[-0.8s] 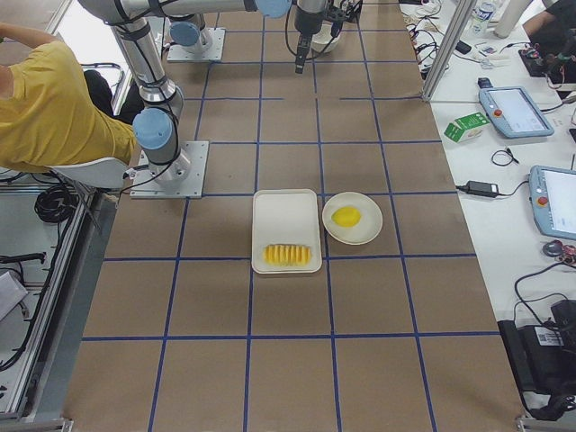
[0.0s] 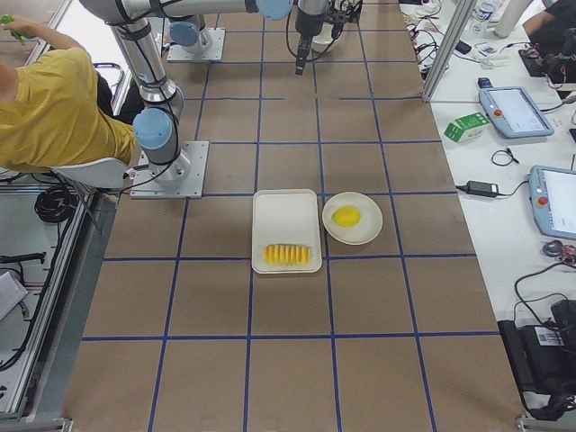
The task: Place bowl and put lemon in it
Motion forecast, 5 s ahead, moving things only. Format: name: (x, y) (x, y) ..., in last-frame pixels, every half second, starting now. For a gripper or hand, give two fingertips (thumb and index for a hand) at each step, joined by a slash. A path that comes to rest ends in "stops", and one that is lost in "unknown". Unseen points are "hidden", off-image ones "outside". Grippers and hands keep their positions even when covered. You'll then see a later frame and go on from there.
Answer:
white bowl: (323, 39) (323, 39) (323, 39) (323, 39) (323, 39) (322, 39) (323, 40) (323, 43) (321, 58) (318, 76) (316, 88)
yellow lemon: (347, 217) (347, 217) (347, 217) (347, 217) (346, 217) (346, 217) (345, 213) (343, 209) (341, 178) (338, 143) (335, 114)
green-handled reacher stick: (7, 25) (15, 24) (23, 24) (28, 23) (30, 25) (33, 27) (38, 41) (44, 57) (55, 53) (66, 44) (74, 38)
person's hand: (9, 24)/(3, 20) (26, 22)/(19, 22) (43, 19)/(36, 23) (53, 18)/(45, 24) (57, 20)/(49, 26) (63, 24)/(55, 30) (70, 38)/(63, 45) (77, 55)/(71, 62) (80, 61)/(74, 68) (83, 66)/(77, 71) (85, 68)/(78, 73)
robot's left gripper: outside outside (321, 3)/(321, 13) (321, 23)/(321, 33) (321, 30)/(321, 34) (323, 32)/(323, 32) (323, 27)/(323, 27) (323, 31)/(323, 31) (319, 57)/(319, 57) (316, 71)/(316, 71) (321, 67)/(321, 69)
robot's right gripper: (304, 57)/(299, 74) (313, 86)/(307, 103) (333, 139)/(329, 159) (345, 175)/(348, 197) (349, 198)/(358, 220) (348, 205)/(357, 227) (347, 206)/(354, 227) (347, 204)/(351, 219) (346, 175)/(349, 189) (345, 138)/(345, 152) (341, 106)/(339, 118)

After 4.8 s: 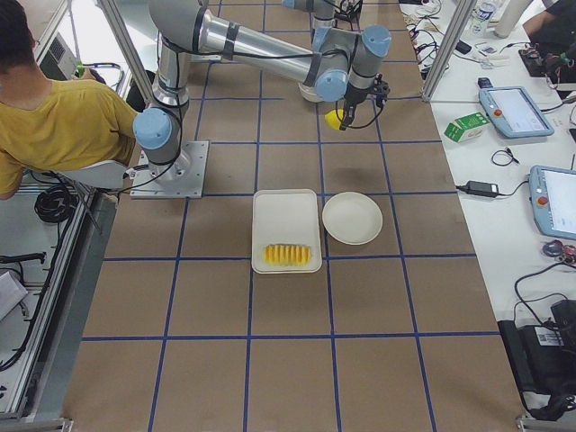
yellow lemon: (337, 120) (331, 103) (326, 86) (320, 76) (312, 84) (314, 85) stops
robot's left gripper: (317, 72)/(317, 73) (329, 43)/(332, 50) (319, 1)/(321, 10) outside outside outside outside outside outside outside outside
robot's right gripper: (344, 117)/(342, 129) (336, 90)/(334, 101) (335, 72)/(334, 83) (324, 72)/(324, 82) (316, 81)/(316, 91) (317, 83)/(317, 93) (322, 74)/(322, 89) (326, 65)/(325, 81) (319, 65)/(317, 82) (308, 62)/(307, 80) (306, 64)/(305, 83)

